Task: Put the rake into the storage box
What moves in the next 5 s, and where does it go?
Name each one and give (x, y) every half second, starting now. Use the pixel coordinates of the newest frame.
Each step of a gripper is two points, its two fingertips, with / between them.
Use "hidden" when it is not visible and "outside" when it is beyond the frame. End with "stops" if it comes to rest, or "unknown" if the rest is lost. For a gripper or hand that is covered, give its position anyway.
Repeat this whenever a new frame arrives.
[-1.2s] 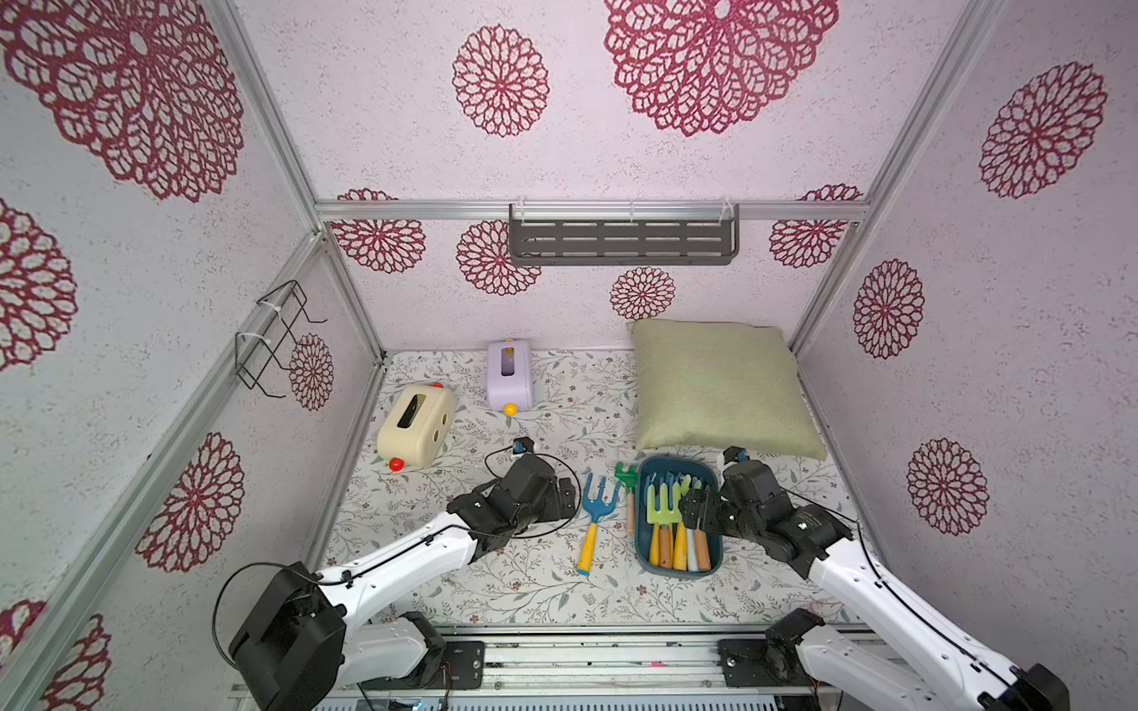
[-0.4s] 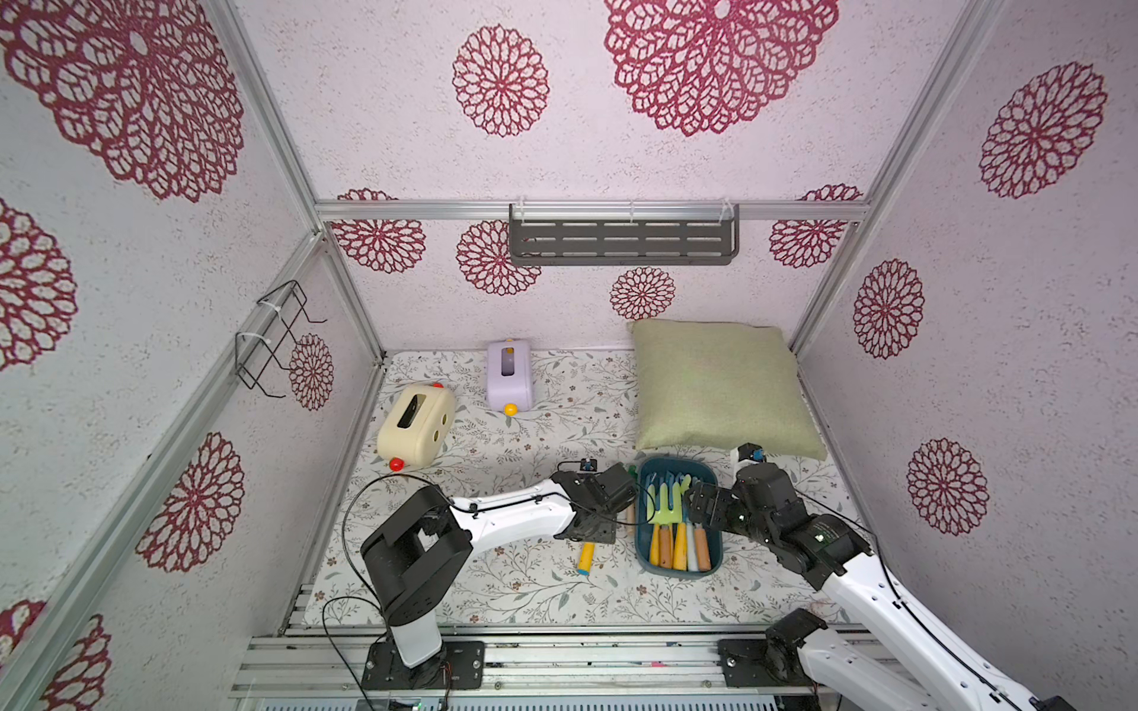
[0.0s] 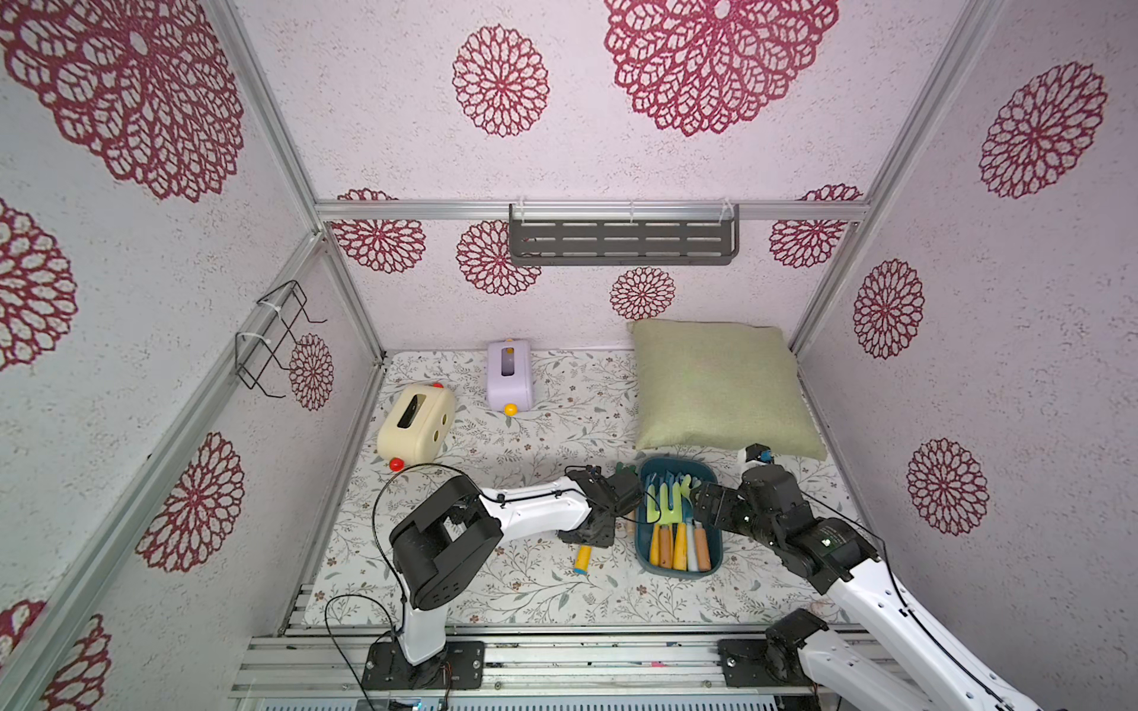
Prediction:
blue rake with yellow handle: (590, 521) (588, 518) (603, 504) (653, 504) (667, 511) (670, 515) (670, 515) (673, 515) (679, 515) stops
green rake with wooden handle: (628, 496) (628, 496) (628, 496) (628, 496) (628, 496) (628, 496) (628, 496) (628, 495) (626, 494) (621, 492) (601, 498)
robot's left gripper: (577, 534)/(597, 536) (578, 533)/(588, 535) (600, 512)/(611, 513) (650, 513)/(661, 514) (656, 515)/(678, 517) (634, 501)/(670, 502) (593, 491)/(623, 488) (601, 498)/(633, 498) (610, 500)/(642, 499) (605, 498)/(628, 500) (592, 508)/(601, 509)

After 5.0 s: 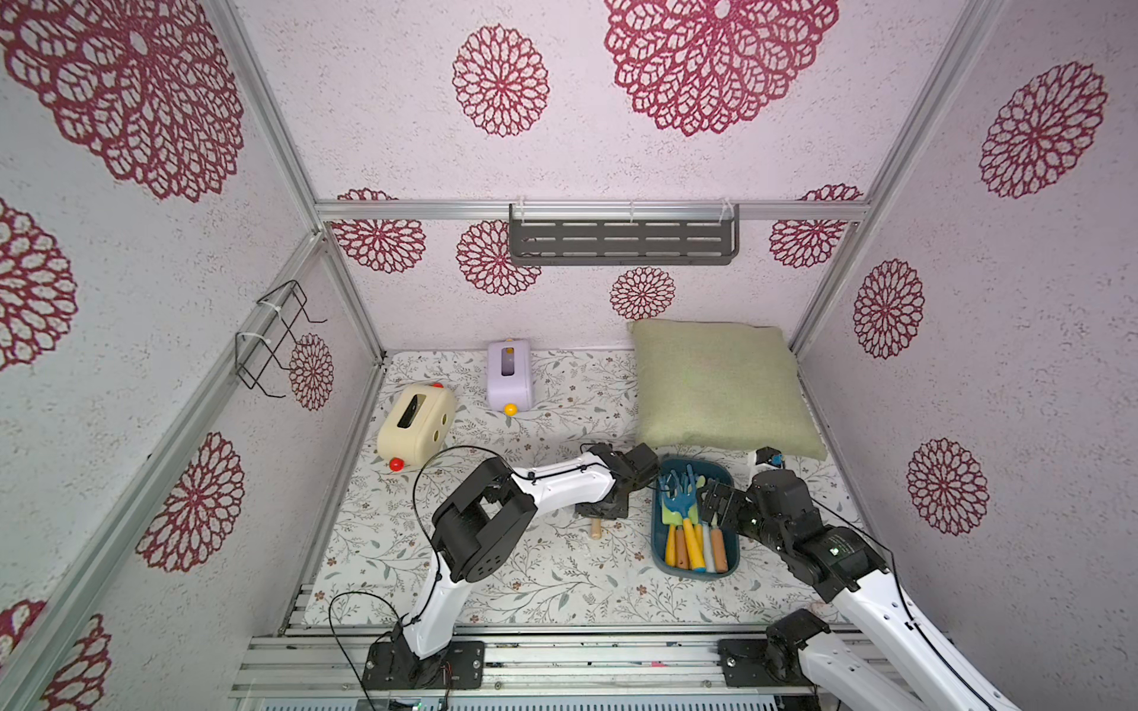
green rake with wooden handle: (601, 498) (619, 492) (660, 500) (675, 512) stops
robot's left gripper: (592, 508)/(601, 509) (616, 499)/(626, 500) (660, 504)/(670, 504) (675, 520)/(685, 521) (665, 516)/(695, 518) (623, 479)/(673, 484) (535, 449)/(586, 452) (440, 450)/(489, 441) (389, 467)/(437, 451) (395, 451)/(440, 441) (401, 432)/(445, 425)
robot's right gripper: (698, 492)/(742, 507) (706, 489)/(750, 507) (714, 488)/(757, 508) (714, 489)/(757, 510) (714, 489)/(757, 510) (706, 476)/(749, 488) (693, 455)/(738, 449) (736, 436)/(783, 442) (752, 463)/(798, 475) (738, 457)/(784, 463) (727, 440)/(773, 442)

